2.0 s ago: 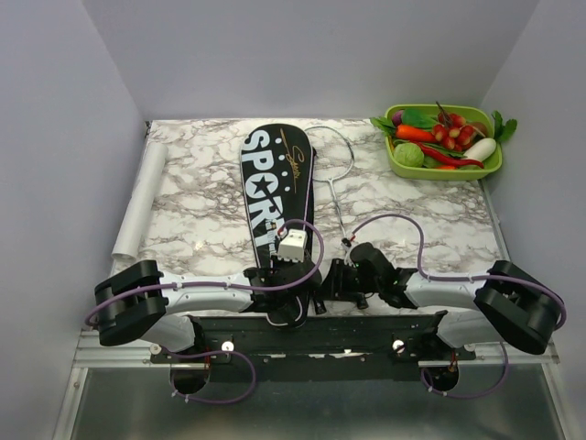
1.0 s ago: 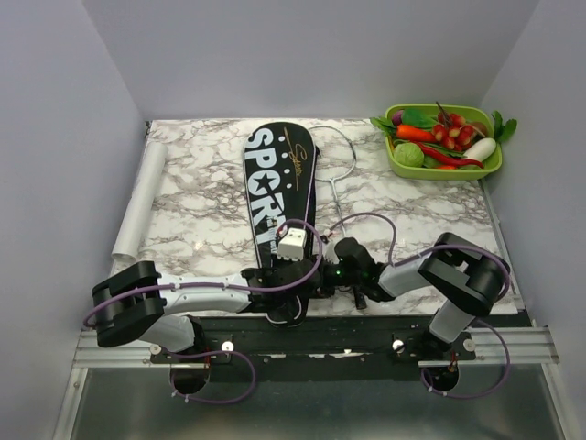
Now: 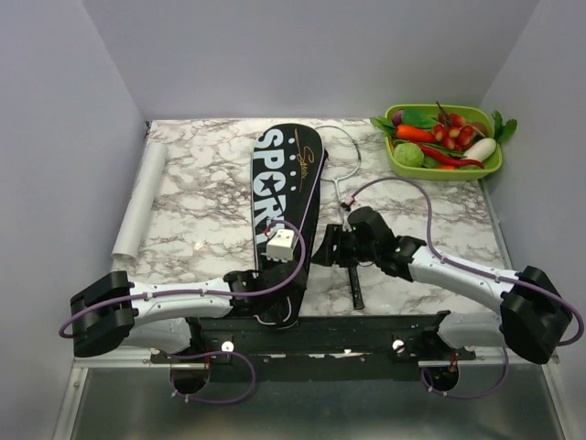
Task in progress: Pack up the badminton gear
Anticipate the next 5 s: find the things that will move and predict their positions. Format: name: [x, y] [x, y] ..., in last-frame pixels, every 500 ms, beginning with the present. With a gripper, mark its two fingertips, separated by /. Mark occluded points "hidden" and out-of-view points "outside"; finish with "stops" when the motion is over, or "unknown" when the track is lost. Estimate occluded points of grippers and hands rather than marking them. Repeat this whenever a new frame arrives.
white-framed badminton racket: [340, 207] [340, 207] [340, 207] [340, 207] [345, 209] [356, 229] [368, 256] [363, 267] [336, 252] [309, 238] [298, 215]
robot's left gripper: [290, 268]/[290, 268] [289, 264]/[289, 264] [285, 264]/[285, 264] [286, 264]/[286, 264] [285, 265]/[285, 265] [285, 265]/[285, 265] [290, 255]/[290, 255] [293, 249]/[293, 249] [292, 249]/[292, 249] [287, 256]/[287, 256] [288, 260]/[288, 260]
robot's right gripper: [313, 257]/[328, 258] [344, 192]/[360, 195] [342, 202]/[356, 203] [338, 207]/[351, 207] [345, 211]/[345, 211] [361, 235]/[361, 235] [374, 266]/[374, 266] [374, 281]/[374, 281] [348, 274]/[348, 274] [312, 248]/[312, 248] [301, 206]/[301, 206]

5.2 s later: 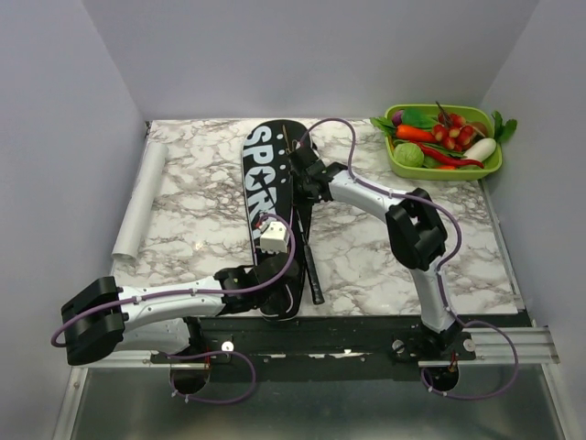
white-framed badminton racket: [295, 205] [293, 203] [292, 203] [292, 203] [288, 204] [283, 206] hidden hidden hidden hidden hidden
robot's left gripper: [288, 259]/[288, 259] [289, 260]/[289, 260] [288, 261]/[288, 261] [287, 260]/[287, 260] [286, 261]/[286, 261] [285, 261]/[285, 261] [286, 266]/[291, 266] [275, 258]/[275, 258] [235, 279]/[235, 279] [245, 283]/[245, 283] [255, 278]/[255, 278]
robot's right gripper: [296, 204]/[296, 204] [297, 208]/[310, 208] [319, 241]/[332, 240] [323, 270]/[332, 270] [313, 274]/[318, 274] [295, 284]/[298, 284] [290, 283]/[292, 283] [288, 283]/[290, 284] [288, 283]/[290, 284] [286, 283]/[290, 284] [281, 286]/[284, 287]

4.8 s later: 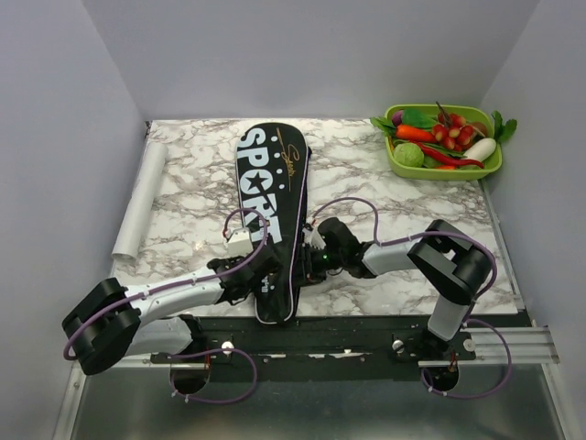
black SPORT racket bag: [273, 211] [274, 209] [273, 210] [273, 211] [273, 211] [273, 211] [274, 212] [293, 226] [316, 230] [315, 227] [313, 223]
robot's left gripper: [252, 280]/[252, 280] [255, 277]/[255, 277] [250, 271]/[250, 271] [274, 246]/[274, 246] [303, 255]/[303, 255] [310, 264]/[310, 264] [314, 269]/[314, 269] [302, 271]/[302, 271] [291, 267]/[291, 267] [286, 261]/[286, 261] [277, 254]/[277, 254]
robot's right gripper: [285, 285]/[289, 286] [274, 286]/[278, 287] [292, 280]/[304, 281] [322, 208]/[339, 214] [303, 167]/[315, 177] [300, 171]/[312, 181] [298, 178]/[298, 178] [329, 204]/[329, 204] [359, 231]/[359, 231] [351, 220]/[351, 220] [350, 220]/[350, 220]

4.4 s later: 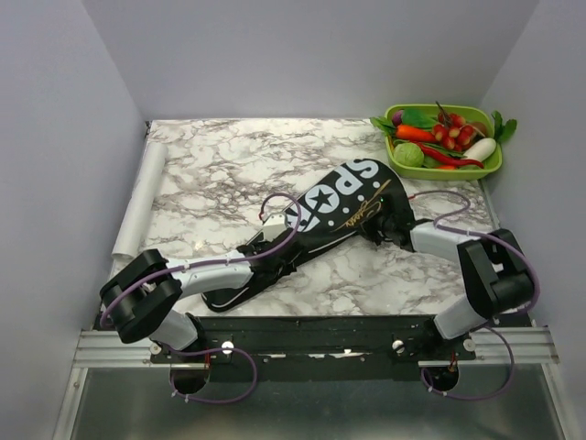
black SPORT racket bag: [316, 227] [313, 224] [310, 220] [309, 218] [309, 218] [309, 218] [309, 218] [303, 215] [274, 212] [268, 210] [262, 208]
robot's left gripper: [287, 262]/[287, 262] [280, 256]/[280, 256] [269, 247]/[269, 247] [255, 231]/[255, 231] [291, 222]/[291, 222] [298, 225]/[298, 225] stops
robot's right gripper: [357, 228]/[357, 228] [348, 216]/[348, 216] [350, 227]/[352, 230] [368, 234]/[381, 242] [383, 242]/[397, 246] [381, 242]/[391, 245] [385, 242]/[386, 242] [378, 240]/[378, 240] [328, 243]/[328, 243] [326, 242]/[326, 242] [322, 238]/[322, 238]

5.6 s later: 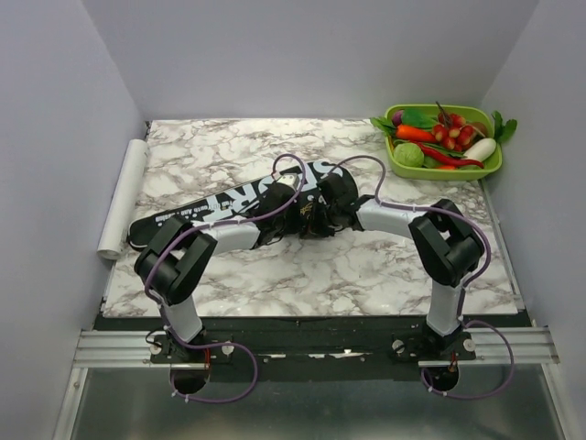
black SPORT racket bag: [255, 204] [277, 199] [295, 198] [294, 201] [294, 205] [298, 212] [303, 220] [318, 230] [311, 216] [305, 203] [301, 200]
robot's left gripper: [302, 222]/[302, 222] [275, 201]/[275, 201] [229, 212]/[230, 212] [232, 229]/[232, 229] [248, 232]/[248, 232] [252, 233]/[252, 233] [256, 251]/[256, 251] [255, 255]/[255, 255] [261, 262]/[261, 262] [260, 258]/[260, 258] [225, 212]/[225, 212]
robot's right gripper: [303, 235]/[303, 235] [332, 214]/[332, 214] [356, 205]/[356, 205] [354, 210]/[354, 210] [313, 231]/[313, 231] [263, 261]/[263, 261] [263, 289]/[263, 289] [297, 292]/[297, 292] [287, 250]/[287, 250] [277, 242]/[277, 242] [289, 255]/[289, 255]

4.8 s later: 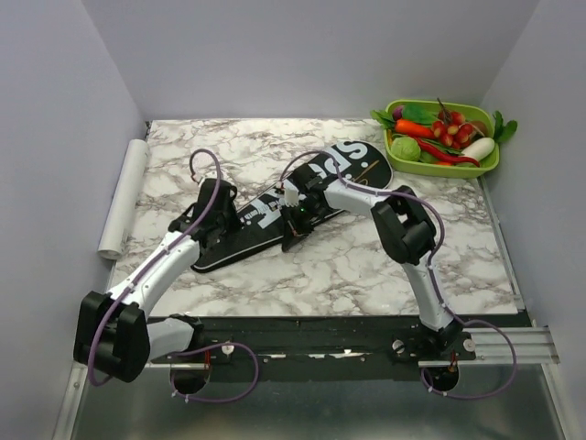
black SPORT racket bag: [301, 199] [301, 202] [290, 203] [287, 207] [283, 211] [283, 211] [286, 212] [292, 218] [297, 216] [303, 193] [307, 190]
robot's left gripper: [241, 222]/[241, 222] [226, 227]/[226, 227] [230, 236]/[230, 236] [237, 240]/[237, 240] [252, 231]/[252, 231] [260, 246]/[260, 246] [271, 240]/[271, 240] [271, 247]/[271, 247] [267, 241]/[271, 241] [256, 258]/[262, 257] [247, 253]/[255, 252]
robot's right gripper: [284, 250]/[284, 250] [288, 254]/[288, 254] [273, 239]/[273, 239] [285, 246]/[285, 246] [294, 257]/[294, 257] [293, 258]/[293, 258] [285, 288]/[285, 288] [263, 305]/[263, 305] [268, 304]/[268, 304] [277, 259]/[277, 259] [287, 257]/[287, 257]

